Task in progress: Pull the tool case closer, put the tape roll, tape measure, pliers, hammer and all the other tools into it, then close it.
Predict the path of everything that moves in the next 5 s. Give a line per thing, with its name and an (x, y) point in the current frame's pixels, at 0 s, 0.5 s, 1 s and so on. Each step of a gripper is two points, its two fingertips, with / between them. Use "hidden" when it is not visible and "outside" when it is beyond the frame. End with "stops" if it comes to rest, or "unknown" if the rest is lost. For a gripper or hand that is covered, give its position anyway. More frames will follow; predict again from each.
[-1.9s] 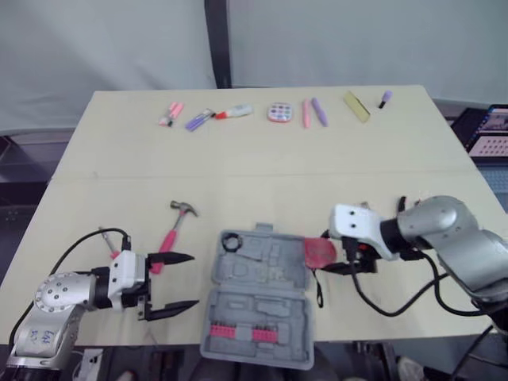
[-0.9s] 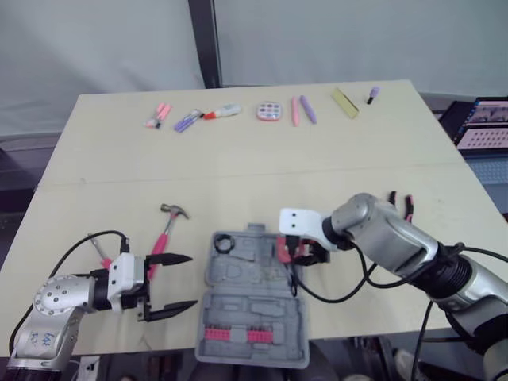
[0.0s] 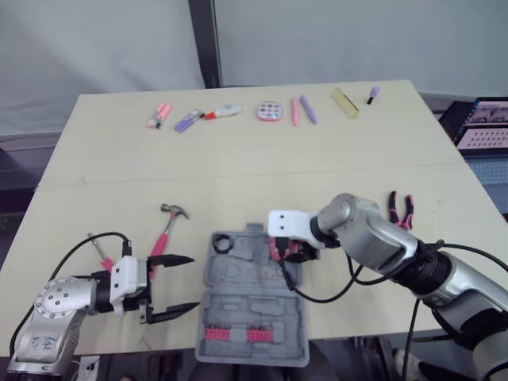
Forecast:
right gripper: (283, 237)/(282, 259) (285, 233)/(281, 261) (287, 223)/(283, 255) (286, 234)/(285, 243) (285, 239)/(283, 247) (281, 239)/(279, 250) (284, 230)/(277, 261) (284, 224)/(278, 256) (284, 223)/(279, 256) (285, 224)/(279, 258) (285, 239)/(284, 253)

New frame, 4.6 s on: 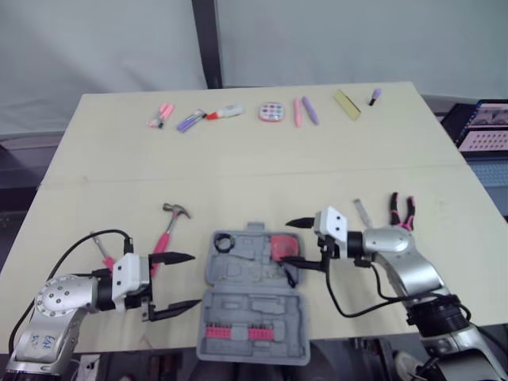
left gripper: (196, 257)/(202, 300) (198, 256)/(204, 298) (198, 256)/(204, 298) (198, 256)/(205, 298) (198, 257)/(204, 300) (198, 259)/(204, 301) (198, 258)/(203, 300) (191, 264)/(197, 306) (182, 272)/(190, 314) (178, 273)/(187, 315) (181, 265)/(192, 305)
right gripper: (285, 224)/(279, 259) (286, 243)/(285, 251) (286, 237)/(285, 247) (288, 231)/(284, 249) (286, 233)/(282, 251) (284, 236)/(280, 252) (284, 237)/(279, 254) (298, 251)/(293, 269) (317, 268)/(312, 287) (332, 277)/(326, 296) (340, 274)/(333, 291)

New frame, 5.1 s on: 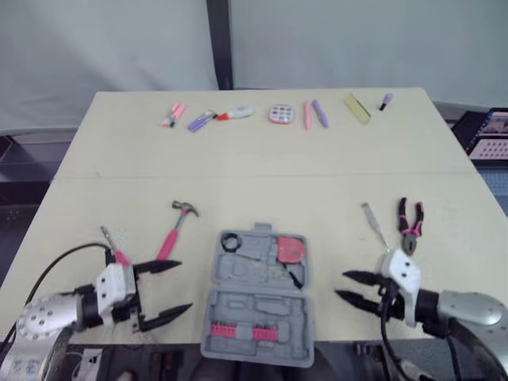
pink and black pliers: (405, 222) (405, 222) (405, 222) (405, 223) (407, 223) (409, 221) (401, 214) (328, 219) (280, 245) (257, 259) (248, 263)
left gripper: (182, 263)/(193, 303) (213, 242)/(220, 286) (224, 239)/(231, 282) (226, 240)/(235, 283) (226, 239)/(236, 283) (226, 239)/(235, 282) (221, 239)/(228, 281) (206, 243)/(214, 284) (187, 249)/(197, 287) (175, 256)/(187, 293) (172, 260)/(183, 298)
right gripper: (341, 274)/(334, 291) (393, 247)/(381, 256) (410, 243)/(397, 248) (414, 241)/(396, 240) (412, 239)/(398, 239) (414, 235)/(402, 236) (410, 228)/(401, 231) (346, 225)/(343, 234) (301, 246)/(299, 255) (279, 257)/(277, 265) (270, 260)/(269, 268)

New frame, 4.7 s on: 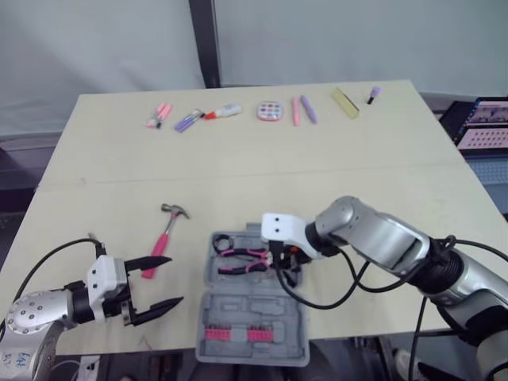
pink and black pliers: (251, 261) (245, 264) (242, 266) (242, 268) stops
left gripper: (172, 259)/(183, 297) (172, 261)/(183, 299) (172, 263)/(183, 301) (172, 263)/(184, 302) (173, 264)/(185, 303) (175, 264)/(187, 303) (177, 264)/(189, 303) (177, 262)/(189, 301) (177, 264)/(189, 303) (180, 263)/(191, 302) (185, 262)/(196, 301)
right gripper: (273, 259)/(271, 267) (268, 260)/(267, 268) (264, 261)/(263, 269) (264, 263)/(263, 271) (260, 263)/(260, 270) (252, 259)/(252, 265) (244, 256)/(244, 259) (245, 259)/(245, 262) stops

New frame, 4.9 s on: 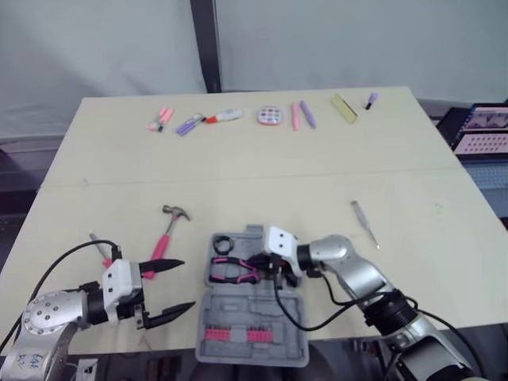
left gripper: (185, 262)/(196, 302) (187, 261)/(198, 301) (189, 260)/(200, 300) (185, 267)/(195, 307) (179, 276)/(190, 316) (177, 279)/(188, 319) (180, 279)/(189, 311) (193, 284)/(193, 287) (208, 284)/(208, 287) (217, 285)/(217, 287) (221, 283)/(221, 286)
right gripper: (245, 260)/(245, 264) (246, 261)/(246, 265) (246, 263)/(246, 266) (280, 273)/(280, 276) (321, 286)/(321, 289) (341, 288)/(338, 306) (342, 286)/(336, 316) (330, 294)/(330, 297) (321, 292)/(321, 294) (310, 293)/(310, 295) (302, 291)/(302, 294)

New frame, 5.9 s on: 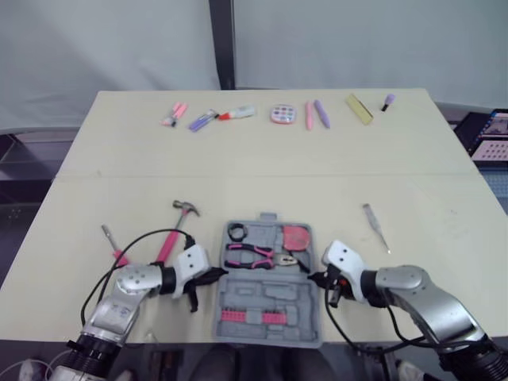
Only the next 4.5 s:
pink tape measure: (296, 238) (295, 235) (292, 229) (294, 227) (293, 224) stops
pink and black pliers: (258, 257) (258, 255) (257, 251) (259, 245) (258, 243) stops
grey tool case: (268, 283) (268, 279) (268, 273) (268, 269) (267, 265) stops
black tape roll: (237, 232) (237, 230) (235, 227) (237, 222) (236, 220) stops
left gripper: (228, 271)/(228, 273) (229, 269)/(229, 271) (229, 265)/(229, 268) (229, 259)/(229, 261) (228, 256)/(228, 258) (228, 255)/(228, 257) (228, 254)/(228, 256) (226, 253)/(226, 256) (213, 258)/(213, 260) (196, 260)/(196, 262)
right gripper: (307, 276)/(307, 279) (307, 271)/(307, 274) (306, 265)/(306, 268) (306, 262)/(306, 264) (305, 259)/(305, 261) (303, 256)/(303, 258) (303, 255)/(303, 257) (310, 256)/(310, 258) (326, 260)/(326, 262) (342, 271)/(342, 273)

